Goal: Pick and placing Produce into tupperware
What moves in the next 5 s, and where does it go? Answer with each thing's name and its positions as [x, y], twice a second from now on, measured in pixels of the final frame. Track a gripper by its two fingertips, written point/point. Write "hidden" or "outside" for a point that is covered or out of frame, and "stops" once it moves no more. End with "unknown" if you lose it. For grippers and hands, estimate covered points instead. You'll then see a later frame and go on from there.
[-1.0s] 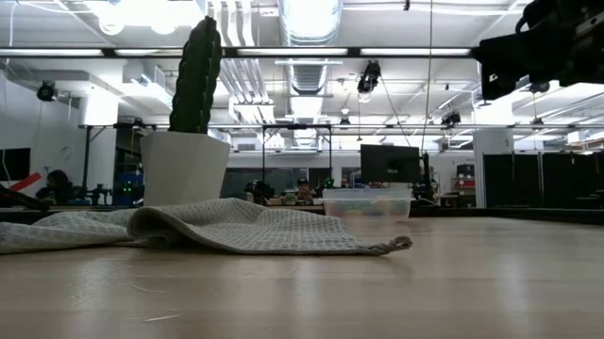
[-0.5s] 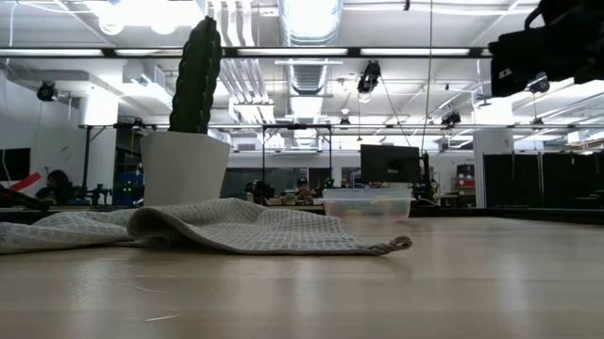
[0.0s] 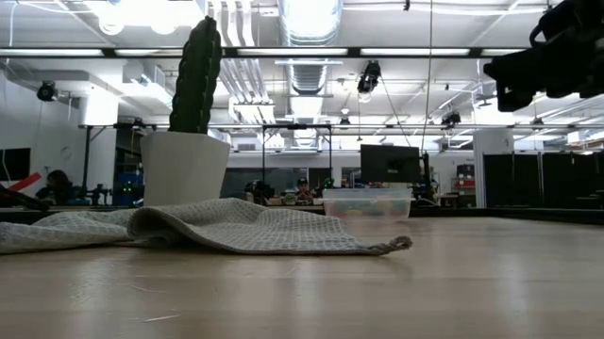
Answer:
robot's left gripper: outside outside outside outside outside [137, 39]/[137, 39] [142, 82]/[142, 82] stops
robot's right gripper: [490, 66]/[485, 70] [482, 84]/[479, 86] [480, 88]/[480, 88] [480, 89]/[480, 89] [480, 89]/[480, 89] [479, 97]/[479, 97] [476, 85]/[476, 85] [474, 83]/[474, 83] [474, 90]/[474, 90] stops

